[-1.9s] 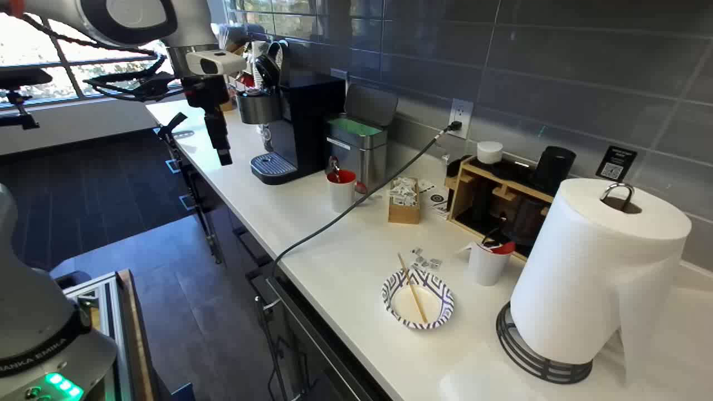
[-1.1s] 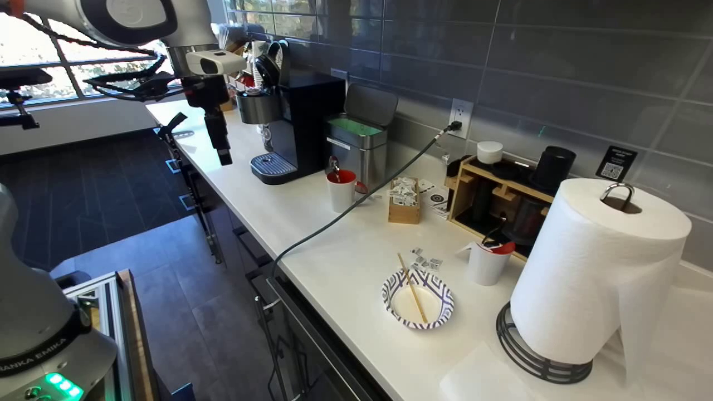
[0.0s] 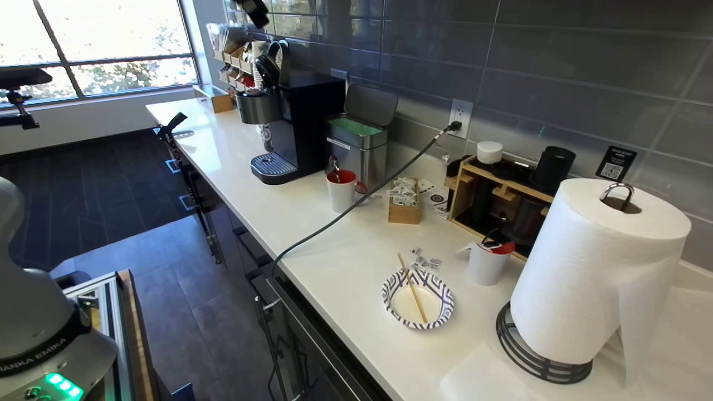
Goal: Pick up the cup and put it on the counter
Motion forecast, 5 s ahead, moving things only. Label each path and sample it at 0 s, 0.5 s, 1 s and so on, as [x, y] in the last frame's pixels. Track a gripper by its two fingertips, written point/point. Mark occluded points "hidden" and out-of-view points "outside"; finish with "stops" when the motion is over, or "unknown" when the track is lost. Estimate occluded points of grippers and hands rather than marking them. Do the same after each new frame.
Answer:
gripper: [266, 21]/[265, 13] outside outside outside outside outside outside outside outside outside outside

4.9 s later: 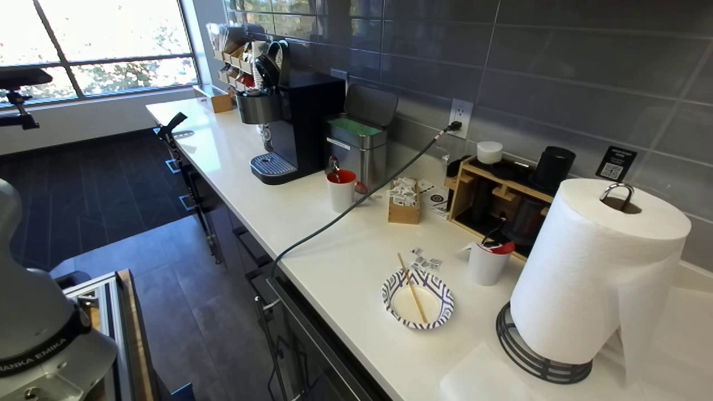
patterned paper cup: hidden [235, 2] [234, 86] [238, 118] [248, 133] [260, 160] [259, 173] [259, 183] [270, 190] [279, 195] [286, 196]
gripper: outside outside [229, 74]/[228, 74] [233, 106]/[233, 106] [246, 125]/[246, 125] [263, 159]/[262, 159] [256, 184]/[256, 184] [258, 183]/[258, 183] [269, 193]/[269, 192] [276, 195]/[277, 194] [283, 195]/[283, 194]

